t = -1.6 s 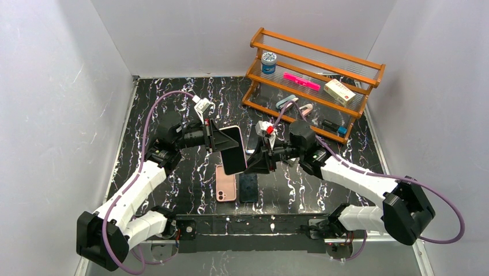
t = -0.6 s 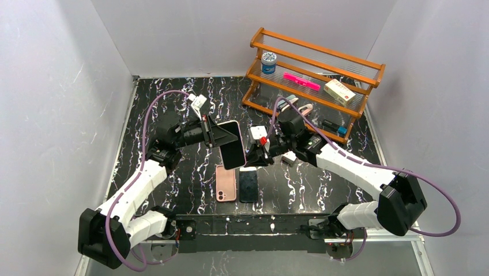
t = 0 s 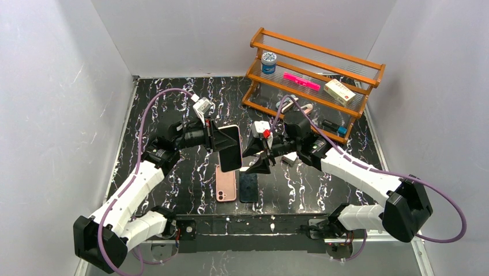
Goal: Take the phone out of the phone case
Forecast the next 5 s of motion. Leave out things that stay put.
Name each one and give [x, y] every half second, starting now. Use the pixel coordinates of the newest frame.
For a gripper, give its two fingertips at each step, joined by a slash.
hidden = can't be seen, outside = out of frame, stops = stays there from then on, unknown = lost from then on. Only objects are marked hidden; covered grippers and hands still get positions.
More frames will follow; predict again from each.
black phone: [230, 149] [230, 148] [231, 147] [233, 144] [235, 142] [234, 140] [230, 134] [226, 133] [224, 133] stops
beige phone case: [230, 149] [230, 148] [231, 147] [233, 144] [235, 142] [234, 140] [230, 134] [226, 133] [224, 133] stops
robot's left gripper: [235, 141]/[236, 142] [237, 139]/[237, 140] [237, 140]/[237, 140] [239, 138]/[240, 139] [240, 132]/[240, 133] [237, 129]/[238, 129] [230, 125]/[230, 124] [224, 123]/[224, 122] [221, 123]/[221, 122] stops
robot's right gripper: [245, 172]/[242, 157] [242, 172]/[240, 161] [241, 168]/[239, 163] [243, 167]/[242, 163] [243, 157]/[242, 155] [251, 162]/[251, 149] [247, 158]/[251, 148] [241, 157]/[242, 149] [235, 156]/[236, 148] [233, 153]/[234, 147] [233, 152]/[233, 149]

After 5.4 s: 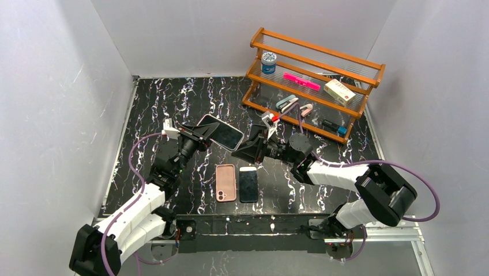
black phone: [220, 133] [221, 131] [234, 132] [244, 135] [244, 139] [245, 142] [244, 142] [244, 141] [246, 142] [241, 140] [236, 137]
beige phone case: [220, 133] [221, 131] [234, 132] [244, 135] [244, 139] [245, 142] [244, 142] [244, 141] [246, 142] [241, 140] [236, 137]
robot's left gripper: [219, 125]/[218, 124] [219, 125]/[219, 124] [238, 125]/[239, 124] [243, 128]/[243, 128] [245, 134]/[246, 135] [246, 137]/[246, 138] [246, 137]/[246, 137] [247, 136]/[247, 137] [250, 139]/[250, 139] [245, 135]/[246, 135] [235, 130]/[236, 130]
robot's right gripper: [233, 151]/[234, 148] [235, 149]/[237, 146] [254, 151]/[259, 143] [262, 160]/[264, 149] [261, 161]/[260, 148] [260, 160]/[258, 152] [260, 160]/[258, 152] [258, 158]/[257, 154] [256, 152]/[256, 150] [259, 147]/[261, 134] [262, 148]/[268, 139]

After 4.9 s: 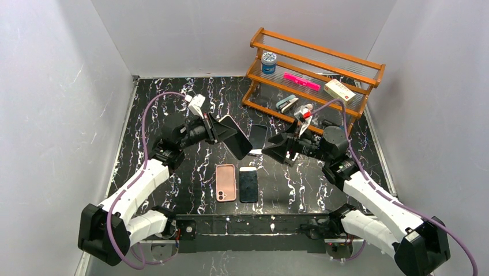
black phone: [235, 137] [238, 134] [238, 132] [238, 132] [238, 131] [242, 135] [245, 136] [246, 131] [247, 127] [249, 124] [249, 124]
beige phone case: [235, 137] [238, 134] [238, 132] [238, 132] [238, 131] [242, 135] [245, 136] [246, 131] [247, 127] [249, 124] [249, 124]
robot's left gripper: [235, 130]/[235, 130] [237, 125]/[237, 125] [237, 125]/[237, 124] [236, 124]/[236, 124] [237, 124]/[237, 124] [242, 130]/[242, 130] [247, 132]/[247, 132] [238, 134]/[246, 134] [231, 140]/[238, 139] [236, 145]/[242, 143] [243, 147]/[248, 145]
robot's right gripper: [262, 149]/[269, 139] [258, 143]/[260, 141] [257, 143]/[259, 142] [257, 144]/[258, 143] [256, 143]/[257, 143] [255, 147]/[255, 146] [251, 149]/[251, 149] [250, 143]/[250, 143] [254, 135]/[254, 136] [256, 132]/[256, 133] [256, 132]/[256, 132]

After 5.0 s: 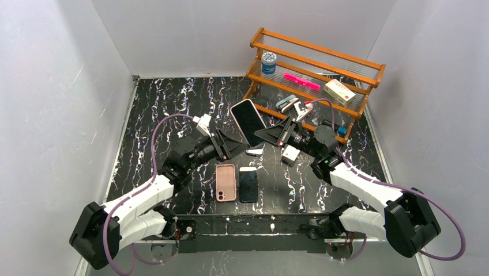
black phone: [249, 124] [249, 124] [251, 127] [251, 133] [266, 150] [273, 181] [269, 182] [266, 184] [264, 180] stops
beige phone case: [249, 124] [249, 124] [251, 127] [236, 124] [215, 146] [202, 167] [203, 181] [207, 184] stops
robot's left gripper: [243, 147]/[248, 145] [245, 145]/[249, 143] [249, 139]/[250, 138] [237, 137]/[237, 137] [208, 156]/[208, 156] [196, 177]/[196, 177] [197, 190]/[197, 190] [199, 195]/[204, 194] [191, 191]/[210, 190] [191, 169]/[212, 167] [182, 146]/[206, 145]
robot's right gripper: [256, 132]/[256, 132] [255, 132]/[256, 133] [255, 136]/[256, 137] [257, 143]/[257, 143] [270, 158]/[271, 159] [277, 185]/[278, 185] [272, 187]/[273, 188] [269, 193]/[272, 194] [262, 188]/[270, 191] [254, 188]/[269, 191] [264, 188]/[284, 189]

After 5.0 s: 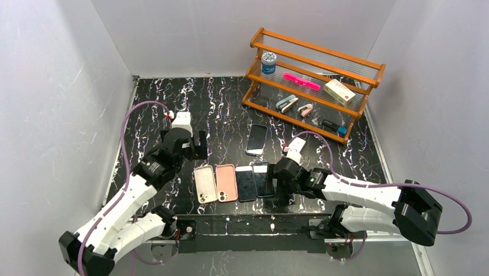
phone with clear case: [257, 140] [257, 140] [257, 140] [257, 140] [257, 140] [257, 139] [256, 139] [252, 141] [242, 142] [235, 147] [233, 146]
robot's left gripper: [181, 146]/[204, 145] [173, 144]/[197, 143] [171, 144]/[195, 142] [172, 145]/[196, 144] [173, 145]/[196, 144] [173, 146]/[196, 144] [176, 146]/[199, 145] [196, 150]/[216, 147] [213, 145]/[230, 138] [230, 142]/[238, 137] [235, 142]/[235, 142]
robot's right gripper: [265, 187]/[285, 188] [260, 147]/[281, 147] [253, 126]/[273, 130] [251, 132]/[271, 136] [249, 134]/[268, 137] [249, 139]/[268, 142] [251, 141]/[265, 143] [245, 144]/[261, 145] [236, 145]/[250, 141] [229, 151]/[241, 144] [229, 152]/[244, 144]

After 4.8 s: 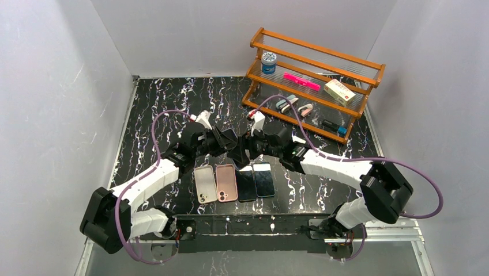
phone with clear case: [235, 149] [230, 142] [228, 134] [228, 131] [230, 131] [232, 132] [234, 132] [231, 130] [231, 136] stops
robot's left gripper: [236, 144]/[236, 143] [231, 136]/[231, 136] [228, 128]/[228, 128] [228, 126]/[228, 125] [230, 125]/[230, 125] [232, 126]/[232, 126] [232, 124]/[233, 124] [235, 126]/[235, 126] [235, 133]/[235, 133] [235, 136]/[235, 136] [241, 138]/[241, 138]
robot's right gripper: [229, 153]/[242, 146] [236, 142]/[251, 135] [241, 145]/[249, 145] [237, 147]/[239, 148] [237, 149]/[239, 148] [240, 153]/[240, 150] [246, 154]/[250, 144] [250, 165]/[251, 151] [244, 163]/[242, 151] [241, 161]/[241, 160] [237, 158]/[237, 158]

